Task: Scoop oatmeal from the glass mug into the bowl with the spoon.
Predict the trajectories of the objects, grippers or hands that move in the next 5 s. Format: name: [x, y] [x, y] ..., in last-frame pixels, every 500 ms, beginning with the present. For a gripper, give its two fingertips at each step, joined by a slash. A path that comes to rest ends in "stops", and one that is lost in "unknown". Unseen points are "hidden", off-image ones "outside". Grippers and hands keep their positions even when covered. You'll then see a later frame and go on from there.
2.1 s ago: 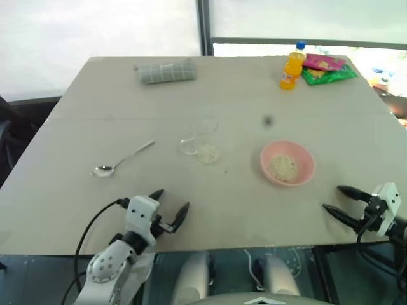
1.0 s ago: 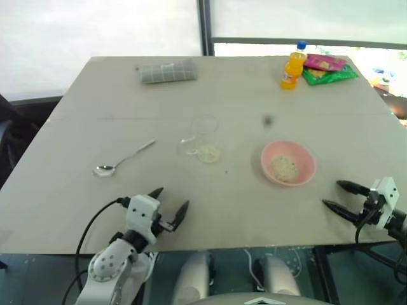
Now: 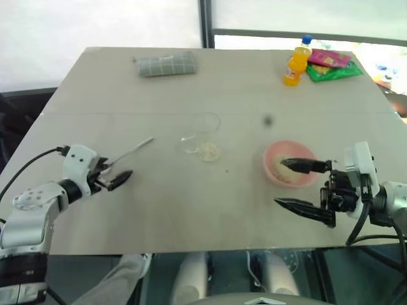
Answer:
metal spoon: [121, 159] [120, 161] [121, 148] [126, 112] [150, 44] [218, 31] [240, 40] [241, 44] [263, 47] [303, 55] [314, 59]
left gripper: [108, 158]/[133, 171] [113, 159]/[125, 166] [120, 149]/[123, 152] [124, 115]/[127, 117] [147, 48]/[151, 50] [212, 33]/[215, 37] [231, 46]/[233, 50] [224, 43]/[233, 55] [182, 51]/[201, 68] [148, 105]/[168, 111] [168, 139]/[185, 145]
right gripper: [274, 200]/[280, 162] [270, 191]/[279, 154] [269, 181]/[280, 146] [270, 167]/[284, 134] [269, 92]/[287, 76] [257, 24]/[270, 23] [253, 6]/[262, 2] [257, 4]/[263, 1] [288, 13]/[293, 10] [338, 31]/[342, 26] [350, 35]/[353, 30]

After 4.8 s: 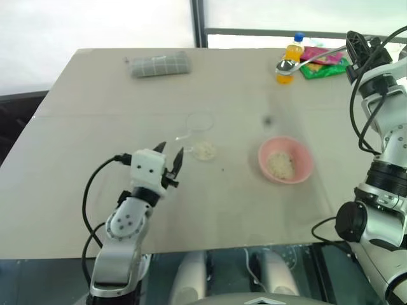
metal spoon: [312, 60] [318, 57] [315, 62] [312, 62] [266, 76] [243, 79] [248, 86] [245, 121] [262, 112] [279, 101] [288, 101]
clear glass mug: [200, 137] [200, 137] [196, 138] [199, 140] [212, 129] [221, 124] [225, 126] [233, 129] [238, 131] [245, 131] [250, 129]
left gripper: [166, 142]/[183, 147] [171, 135]/[187, 141] [175, 130]/[179, 132] [179, 126]/[183, 127] [195, 114]/[199, 117] [206, 106]/[210, 110] [210, 106]/[213, 110] [221, 109]/[224, 114] [227, 108]/[230, 113] [233, 107]/[236, 112] [237, 104]/[240, 109]
right gripper: [347, 36]/[350, 32] [355, 32]/[358, 28] [349, 37]/[352, 32] [345, 35]/[348, 30] [282, 46]/[286, 42] [251, 46]/[255, 43] [254, 56]/[258, 52] [243, 98]/[247, 94] [268, 89]/[272, 85] [295, 76]/[299, 72] [311, 77]/[314, 73]

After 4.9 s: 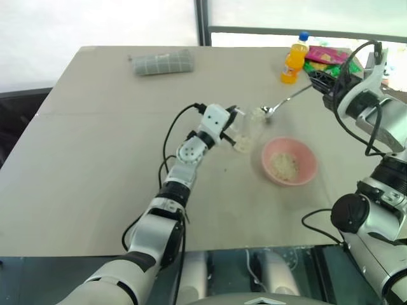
metal spoon: [287, 100] [295, 103] [300, 106] [311, 109] [311, 120] [307, 132] [303, 101] [277, 87] [250, 110] [241, 130] [240, 130]
clear glass mug: [249, 130] [253, 126] [253, 126] [253, 127] [245, 124] [236, 119] [232, 124] [232, 129] [232, 130] stops
left gripper: [236, 105]/[238, 110] [243, 100]/[245, 104] [244, 97]/[247, 101] [245, 99]/[248, 102] [236, 97]/[239, 101] [225, 95]/[228, 98] [219, 100]/[222, 103] [218, 105]/[221, 109] [215, 107]/[221, 112] [207, 107]/[222, 119] [201, 120]/[217, 130]
right gripper: [308, 75]/[312, 71] [319, 84]/[322, 80] [328, 87]/[331, 83] [342, 91]/[344, 87] [330, 98]/[333, 94] [313, 105]/[316, 102] [311, 73]/[315, 70] [289, 56]/[293, 53] [262, 67]/[276, 63] [256, 76]/[280, 71] [279, 96]/[304, 88]

